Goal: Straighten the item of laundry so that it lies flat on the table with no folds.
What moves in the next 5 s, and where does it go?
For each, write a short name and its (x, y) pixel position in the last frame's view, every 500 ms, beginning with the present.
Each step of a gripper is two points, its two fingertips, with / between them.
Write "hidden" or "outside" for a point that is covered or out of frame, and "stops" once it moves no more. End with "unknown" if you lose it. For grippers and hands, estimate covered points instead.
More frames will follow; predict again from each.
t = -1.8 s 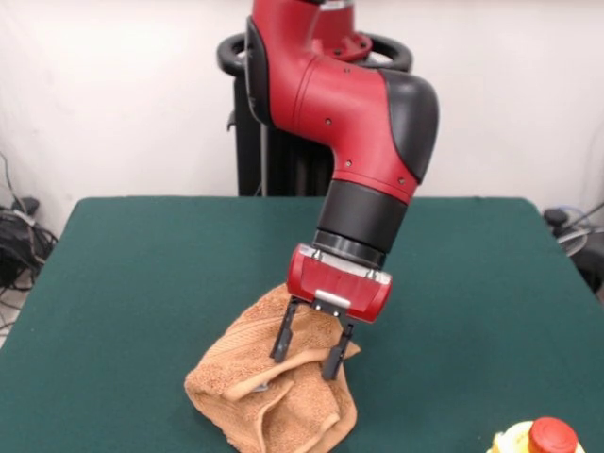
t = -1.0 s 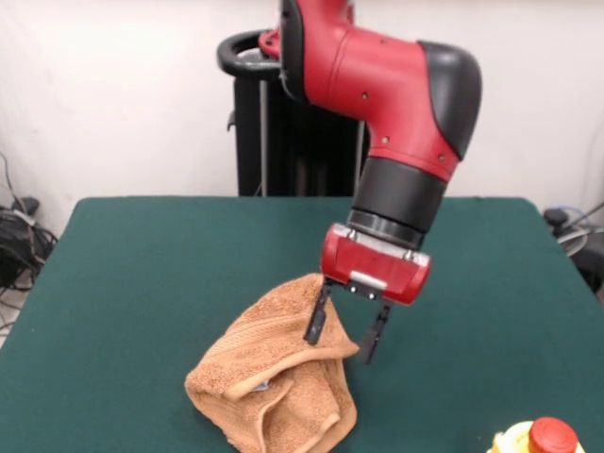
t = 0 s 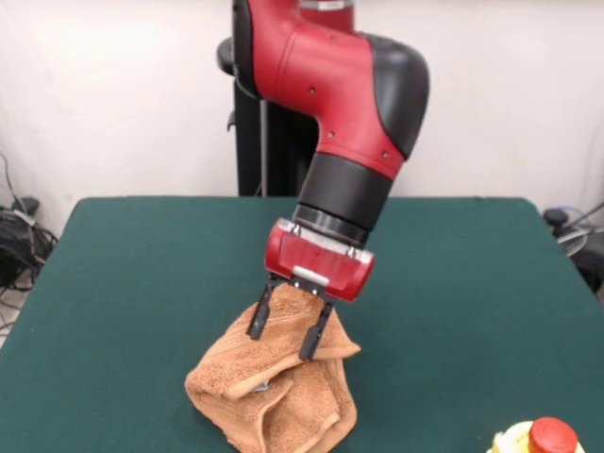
gripper: (302, 348)/(265, 334) (324, 365)/(289, 351) (363, 369)/(328, 356) (350, 368)/(316, 355) (309, 366)/(272, 352) (231, 378)/(190, 362) (250, 394)/(205, 378) (282, 397)/(236, 382) (280, 394)/(236, 379) (270, 356)/(232, 345) (295, 335)/(260, 326)

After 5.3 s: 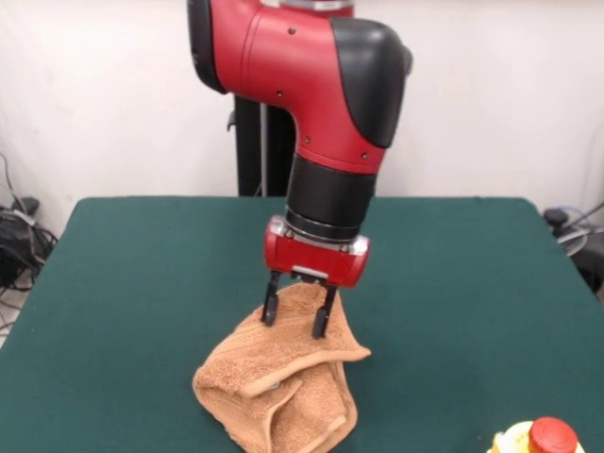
orange towel: (283, 371) (282, 370) (282, 370) (282, 370) (286, 370) (287, 370) (285, 369) (276, 371) (271, 369) (276, 370) (277, 370)
gripper: (310, 332)/(275, 324) (349, 338)/(314, 330) (361, 341)/(326, 333) (354, 341)/(318, 333) (371, 347)/(337, 339) (386, 350)/(352, 343) (385, 349)/(351, 342) (356, 345)/(321, 337) (321, 335)/(283, 325) (340, 335)/(302, 326) (355, 333)/(333, 329)

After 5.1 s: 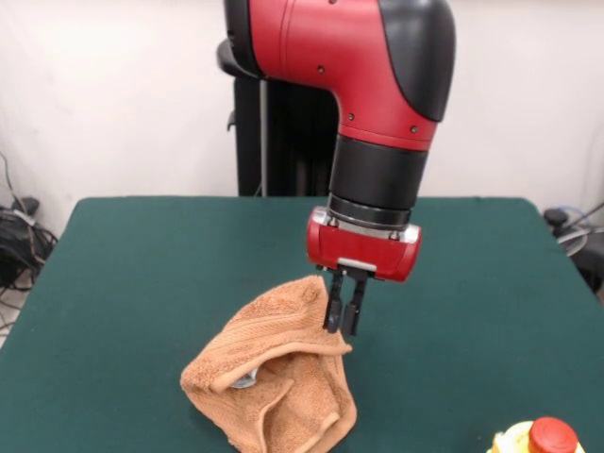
orange towel: (277, 370) (277, 370) (277, 370) (277, 370) (276, 371) (275, 372) (276, 372) (276, 371) (292, 359) (321, 333) (349, 301)
gripper: (344, 331)/(344, 331) (338, 331)/(338, 331) (350, 341)/(314, 333) (348, 349)/(310, 341) (342, 360)/(306, 351) (337, 363)/(301, 354) (318, 359)/(318, 359) (318, 359)/(318, 359) (336, 307)/(336, 307) (365, 219)/(365, 219) (369, 160)/(369, 160)

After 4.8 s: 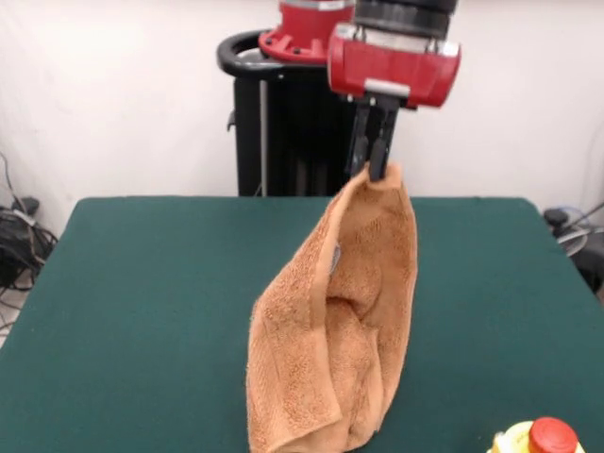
orange towel: (332, 316) (375, 278) (409, 200) (402, 168) (340, 160) (304, 133) (322, 166) (339, 184) (371, 155) (424, 134) (425, 80)
gripper: (369, 179)/(369, 179) (390, 117)/(390, 117) (440, 25)/(440, 25) outside outside outside outside (311, 30)/(311, 30) outside outside outside

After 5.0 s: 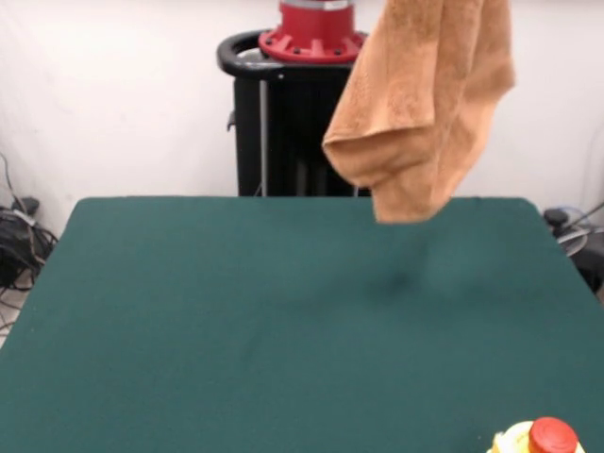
orange towel: (425, 80) (428, 82) (324, 93) (273, 123) (210, 254) (206, 317) (238, 295) (334, 307) (413, 336) (399, 348) (391, 354)
gripper: outside outside outside outside (194, 34)/(194, 34) (217, 152)/(217, 152) (273, 154)/(273, 154) (428, 135)/(428, 135) (525, 170)/(525, 170) (499, 190)/(499, 190) (471, 215)/(471, 215)

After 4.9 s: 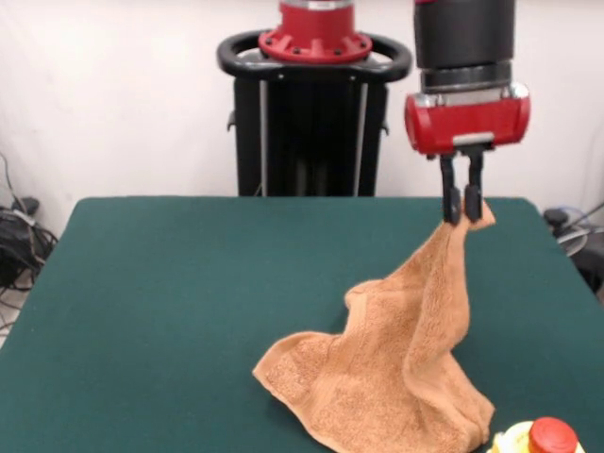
orange towel: (390, 354) (397, 353) (404, 352) (399, 350) (396, 350) (408, 349) (405, 351) (403, 351) (404, 353) (411, 355) (411, 355)
gripper: (470, 210)/(470, 210) (509, 260)/(509, 260) (554, 253)/(554, 253) (533, 240)/(533, 240) (518, 232)/(518, 232) (550, 230)/(550, 230) (542, 234)/(542, 234) (534, 236)/(534, 236) (534, 247)/(534, 247) (559, 255)/(559, 255) (594, 261)/(558, 255)

